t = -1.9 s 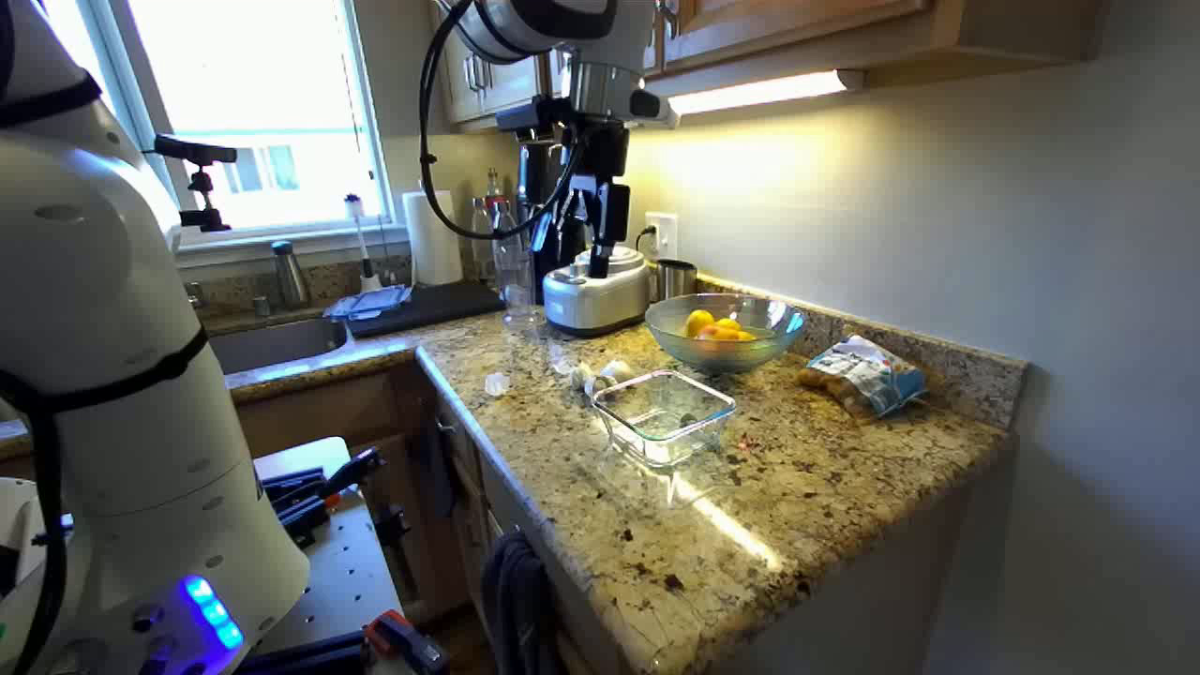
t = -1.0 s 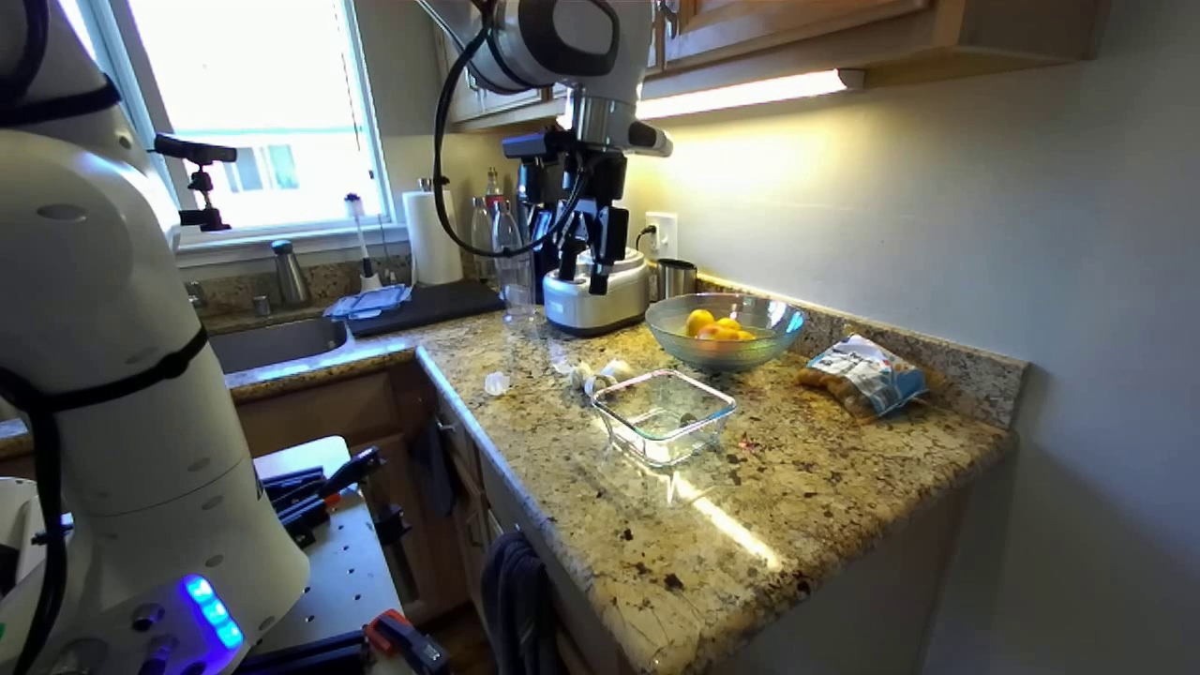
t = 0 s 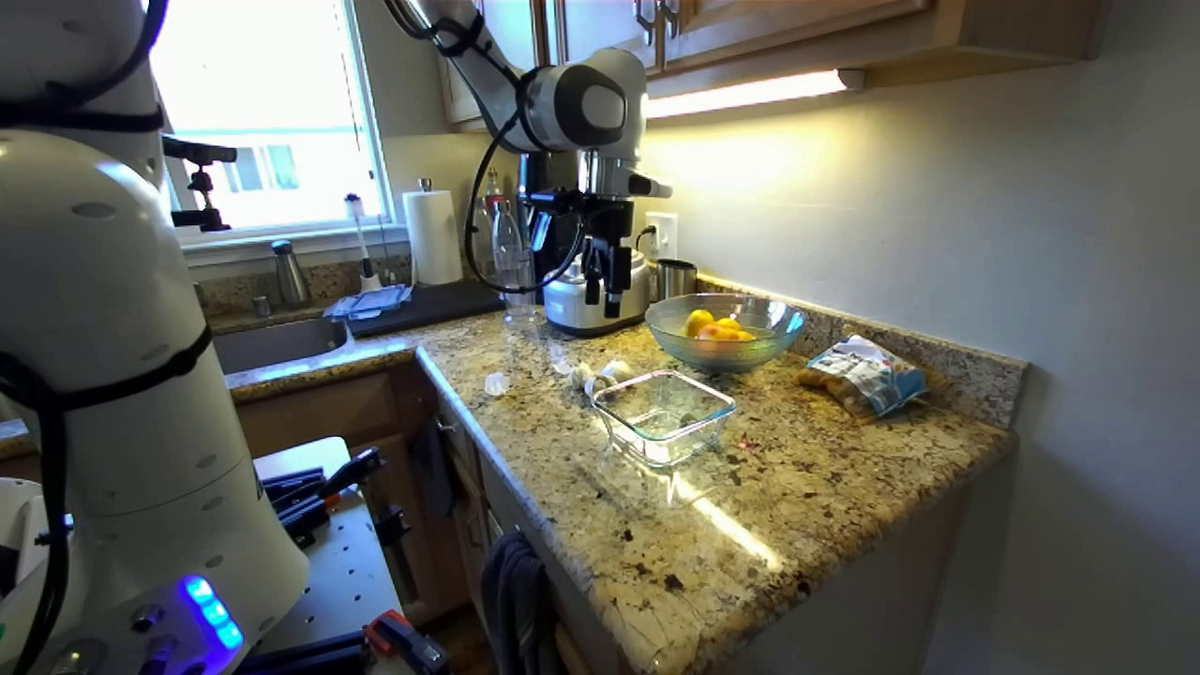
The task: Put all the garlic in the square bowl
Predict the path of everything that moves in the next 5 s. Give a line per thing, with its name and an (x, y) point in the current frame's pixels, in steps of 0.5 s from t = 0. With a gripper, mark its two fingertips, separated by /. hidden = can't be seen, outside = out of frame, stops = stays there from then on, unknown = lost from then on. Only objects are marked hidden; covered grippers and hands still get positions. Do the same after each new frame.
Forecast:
white garlic bulb: (581, 377) (581, 377) (581, 377) (581, 377) (581, 377) (581, 377) (581, 377) (583, 367) (594, 350) (623, 347) (651, 345)
gripper: (612, 317)/(593, 305) (601, 322)/(586, 307) (589, 349)/(580, 331) (577, 366)/(573, 349) (582, 379)/(581, 362) (586, 387)/(585, 370) (587, 388)/(587, 378) (591, 379)/(591, 373) (600, 355)/(599, 349) (629, 331)/(629, 325) (663, 355)/(665, 349)

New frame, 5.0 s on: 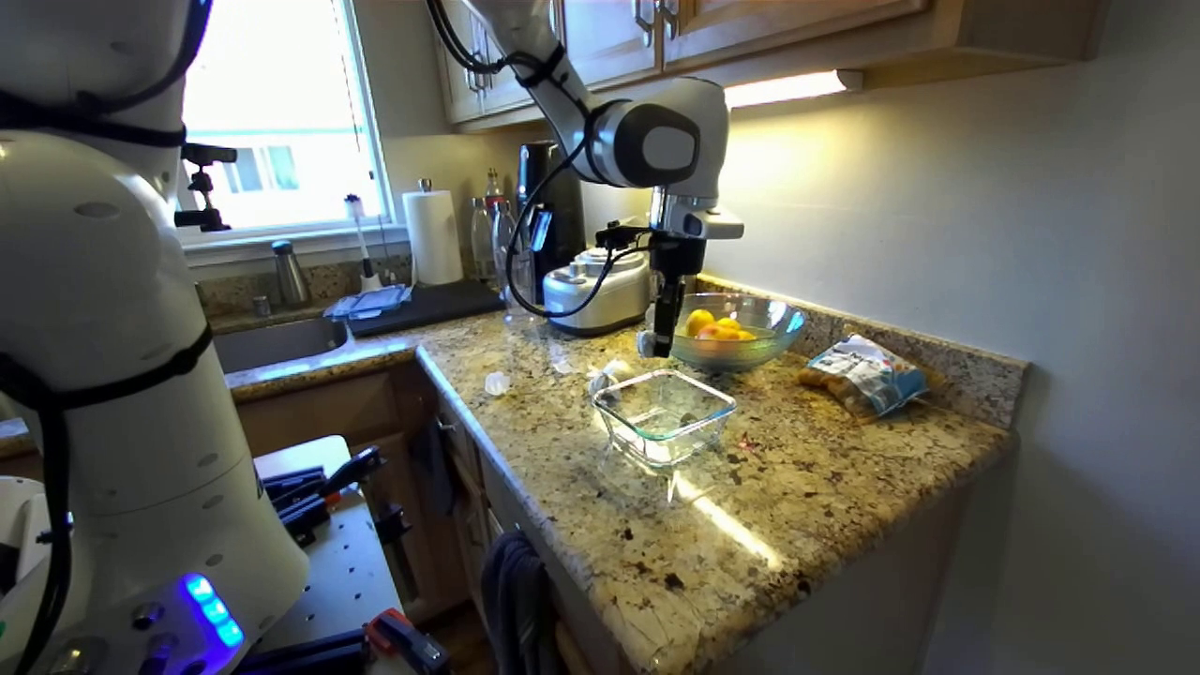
white garlic bulb: (651, 345) (656, 388) (652, 422) stops
white garlic bulb: (602, 388) (602, 388) (602, 388) (602, 388) (602, 388) (602, 388) (602, 388) (603, 388) (606, 379) (612, 356) (630, 338)
gripper: (663, 355)/(665, 349) (667, 402)/(672, 395) (665, 413)/(672, 402) (648, 331)/(653, 313) (610, 325)/(601, 308) (614, 361)/(588, 348) (627, 375)/(590, 369) (630, 389)/(591, 384) (621, 396)/(597, 393) (621, 383)/(598, 379) (647, 340)/(628, 336)

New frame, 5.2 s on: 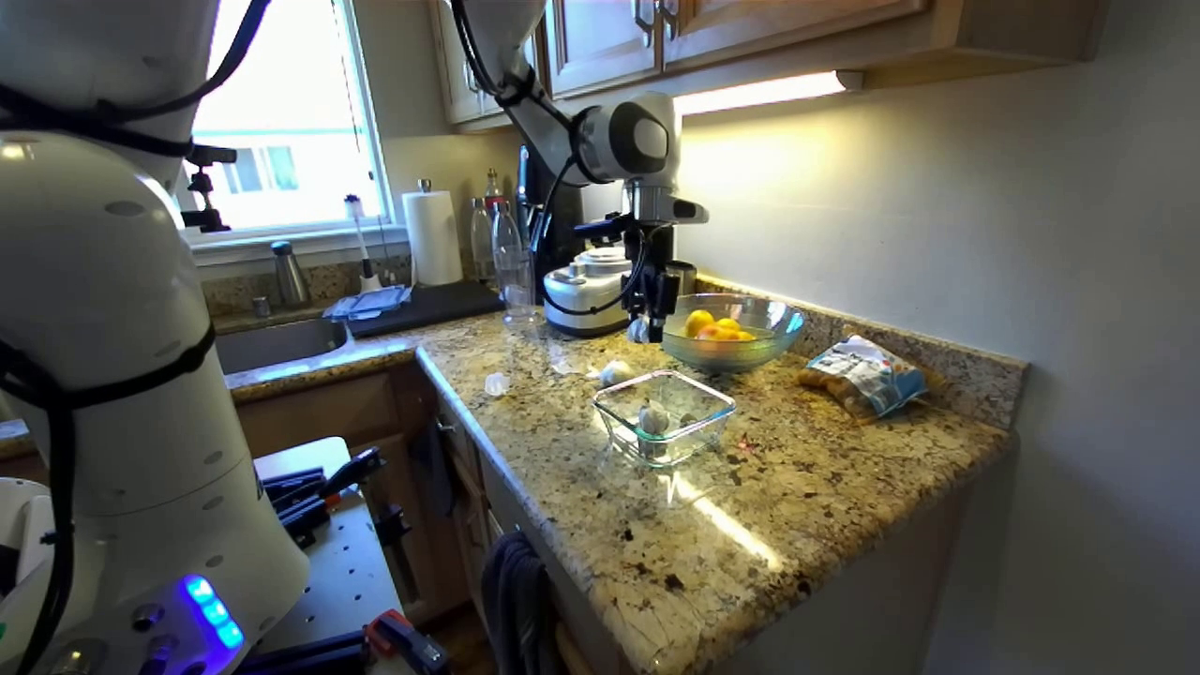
white garlic bulb: (641, 332) (641, 367) (636, 390) (632, 408) (628, 426) stops
white garlic bulb: (615, 373) (615, 373) (615, 373) (615, 373) (615, 373) (615, 373) (615, 373) (615, 373) (615, 373) (617, 361) (622, 334)
gripper: (656, 341)/(640, 338) (650, 378)/(645, 373) (643, 395)/(644, 388) (655, 374)/(657, 361) (648, 339)/(646, 323) (623, 339)/(610, 320) (624, 366)/(606, 347) (626, 379)/(607, 360) (623, 389)/(609, 375) (625, 380)/(611, 367) (628, 348)/(615, 336)

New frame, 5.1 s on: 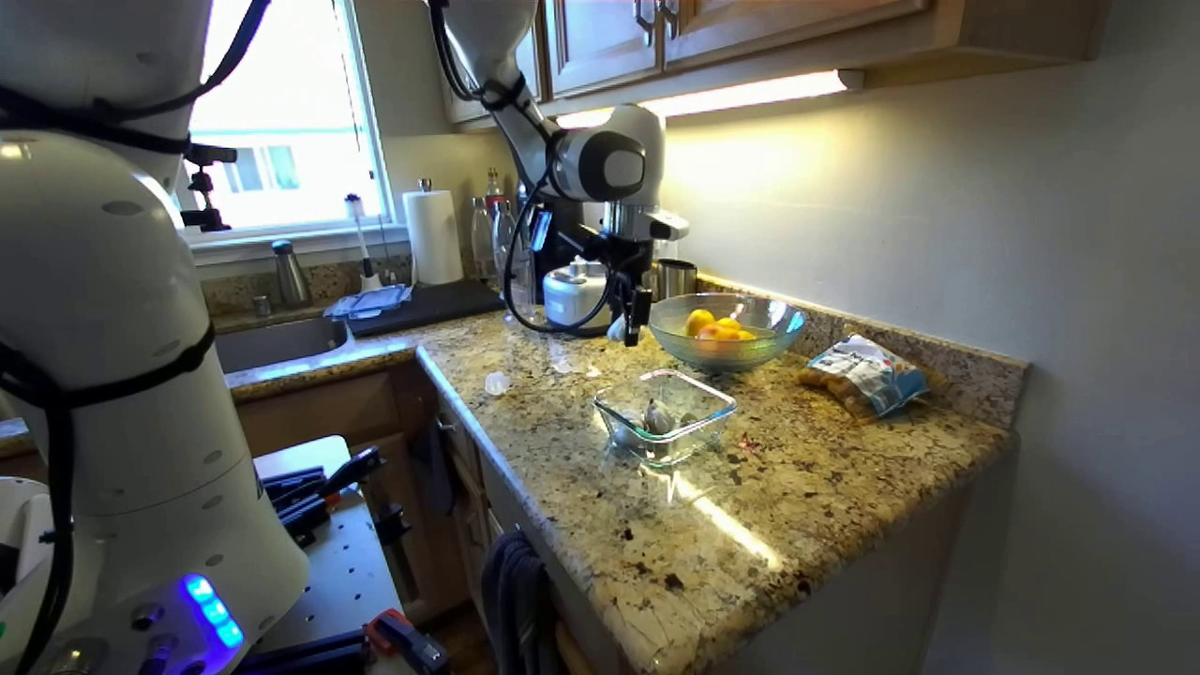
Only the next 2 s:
white garlic bulb: (623, 330) (630, 355) (637, 381) (637, 396) (637, 403)
gripper: (630, 345)/(617, 333) (647, 358)/(641, 345) (645, 394)/(645, 381) (645, 406)/(648, 390) (653, 366)/(656, 346)

